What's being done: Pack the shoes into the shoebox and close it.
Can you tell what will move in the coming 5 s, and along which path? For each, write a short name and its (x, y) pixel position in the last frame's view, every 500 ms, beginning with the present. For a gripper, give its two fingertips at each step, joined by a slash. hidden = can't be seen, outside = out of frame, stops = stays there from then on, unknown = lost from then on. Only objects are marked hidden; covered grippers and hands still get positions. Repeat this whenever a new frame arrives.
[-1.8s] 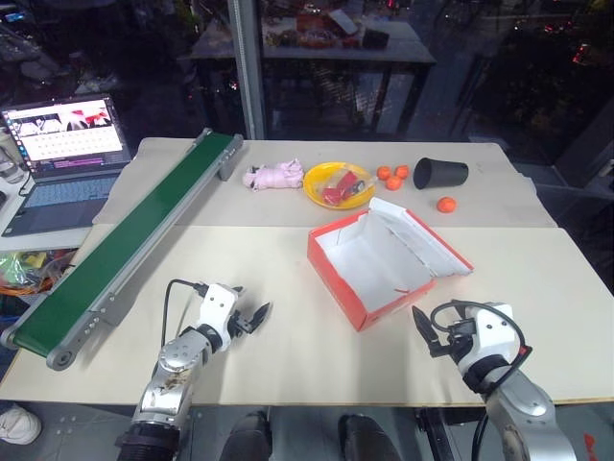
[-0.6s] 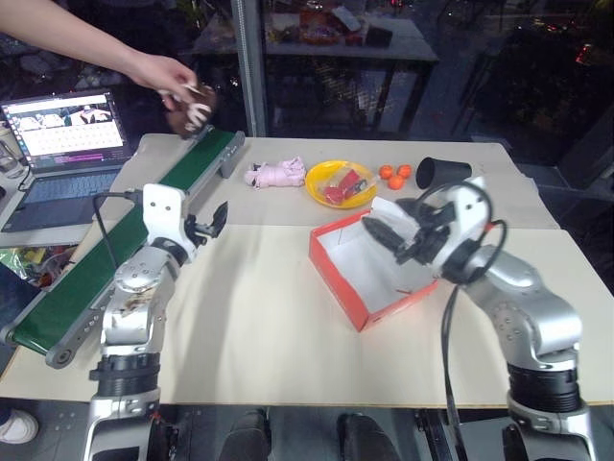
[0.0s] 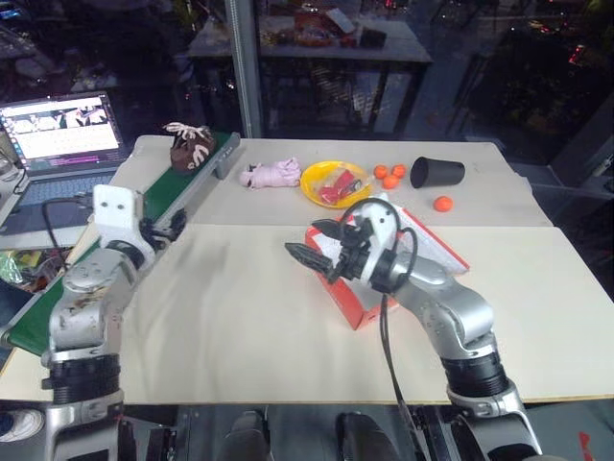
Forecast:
brown shoe with pale laces: (192, 149) (165, 173) (138, 198) (128, 212) (171, 172) (262, 124) (319, 127) (376, 130) (389, 172) (390, 222) (389, 252)
red shoebox with hinged lid: (381, 262) (381, 262) (381, 262) (381, 262) (381, 262) (381, 262) (381, 262) (381, 262) (381, 260) (382, 255) (386, 249)
left gripper: (183, 208)/(140, 204) (161, 222)/(120, 215) (139, 235)/(101, 225) (133, 236)/(99, 228) (172, 193)/(144, 185) (251, 140)/(222, 130) (287, 131)/(254, 122) (324, 123)/(286, 115) (290, 145)/(252, 132) (286, 179)/(249, 164) (276, 202)/(239, 186)
right gripper: (285, 244)/(312, 223) (281, 245)/(307, 222) (276, 247)/(303, 222) (284, 243)/(310, 218) (297, 208)/(326, 189) (328, 143)/(353, 142) (359, 137)/(378, 130) (389, 131)/(402, 119) (393, 169)/(404, 154) (390, 217)/(400, 196) (380, 245)/(389, 221)

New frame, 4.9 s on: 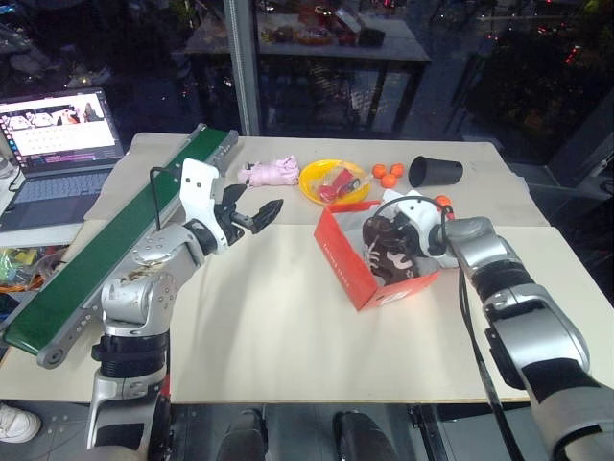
brown shoe with pale laces: hidden hidden hidden (193, 139) (173, 159) (147, 184) (143, 194) (182, 176) (222, 158) (311, 148) (348, 152)
left gripper: (283, 200)/(247, 183) (249, 210)/(211, 198) (214, 220)/(175, 213) (182, 224)/(140, 221) (154, 214)/(112, 208) (135, 219)/(96, 207) (150, 214)/(116, 198) (190, 188)/(159, 175) (230, 162)/(202, 153) (318, 149)/(296, 140) (324, 146)/(296, 135)
right gripper: (387, 244)/(395, 220) (351, 247)/(366, 224) (315, 251)/(337, 229) (281, 252)/(308, 230) (267, 255)/(292, 229) (275, 264)/(298, 237) (284, 253)/(308, 229) (291, 221)/(317, 206) (298, 190)/(326, 182) (353, 124)/(370, 125) (376, 126)/(390, 123)

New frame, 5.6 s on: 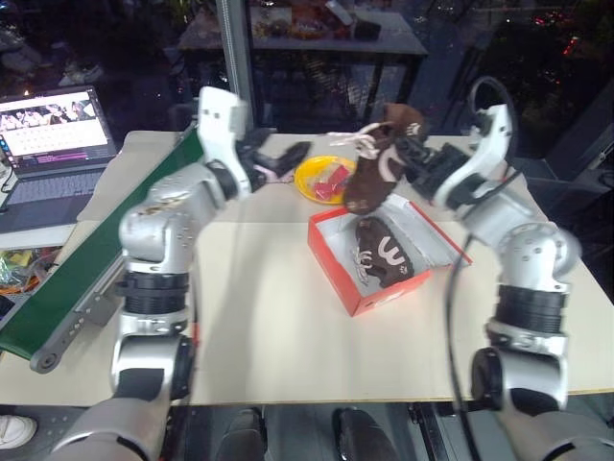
brown shoe with pale laces: (383, 159) (388, 227) (383, 261) (364, 264) (357, 267) (356, 268) (355, 266) (353, 265) (352, 263) (351, 261) hidden
red shoebox with hinged lid: (385, 254) (385, 254) (388, 256) (380, 260) (379, 262) (380, 262) (380, 261) (379, 260) (379, 258) (375, 255) (363, 258)
left gripper: (311, 143)/(272, 130) (285, 173)/(248, 158) (280, 187)/(244, 173) (278, 193)/(241, 179) (277, 194)/(240, 181) (286, 201)/(250, 184) (299, 219)/(271, 195) (312, 240)/(295, 208) (316, 255)/(307, 218) (295, 255)/(283, 217) (296, 255)/(284, 218)
right gripper: (395, 143)/(408, 133) (389, 210)/(399, 198) (377, 244)/(388, 233) (343, 250)/(352, 234) (332, 256)/(338, 240) (331, 255)/(342, 238) (366, 271)/(379, 251) (409, 292)/(423, 268) (437, 303)/(451, 276) (428, 280)/(443, 259) (421, 264)/(424, 221)

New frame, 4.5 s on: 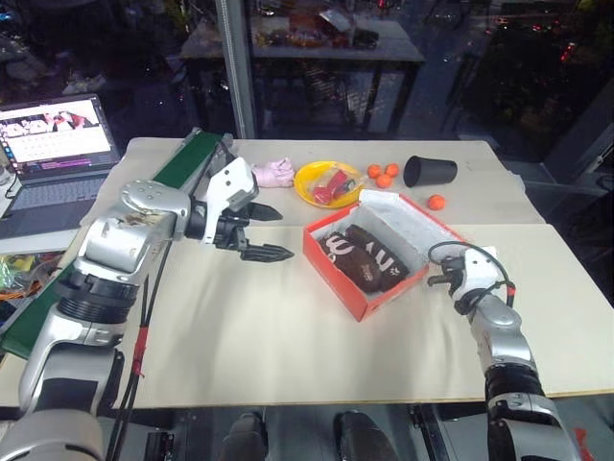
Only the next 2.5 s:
red shoebox with hinged lid: (375, 255) (363, 258) stops
left gripper: (295, 255)/(283, 217) (296, 255)/(284, 218) (300, 261)/(287, 226) (292, 271)/(273, 240) (283, 280)/(260, 254) (274, 290)/(248, 269)
right gripper: (428, 280)/(443, 259) (421, 264)/(424, 221) (350, 280)/(341, 250) (391, 288)/(401, 269) (432, 296)/(462, 287) (443, 311)/(483, 309)

